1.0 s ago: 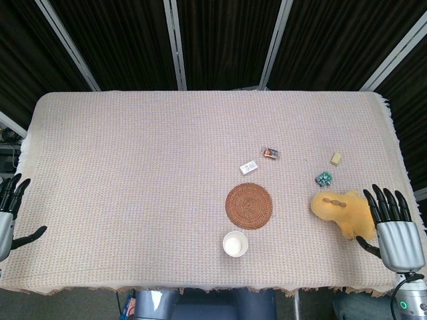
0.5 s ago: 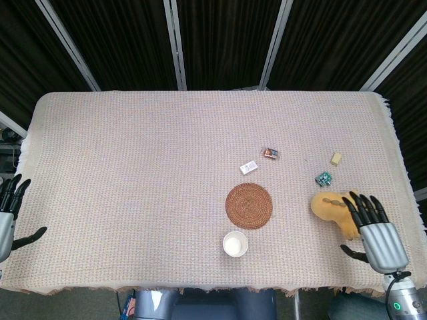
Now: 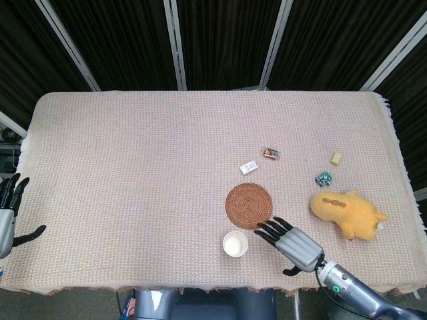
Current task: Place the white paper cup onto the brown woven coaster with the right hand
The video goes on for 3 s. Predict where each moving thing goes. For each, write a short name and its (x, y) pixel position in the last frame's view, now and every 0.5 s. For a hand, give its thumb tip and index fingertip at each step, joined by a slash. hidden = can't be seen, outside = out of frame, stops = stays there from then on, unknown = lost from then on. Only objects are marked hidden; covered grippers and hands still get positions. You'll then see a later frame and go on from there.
white paper cup: (236, 244) (225, 245) (232, 246) (234, 244) (234, 219) (244, 207) (248, 201)
right robot hand: (284, 272)/(254, 231) (252, 267)/(219, 234) (245, 259)/(216, 227) (242, 255)/(221, 229) (240, 231)/(225, 204) (248, 218)/(237, 188) (250, 218)/(238, 179)

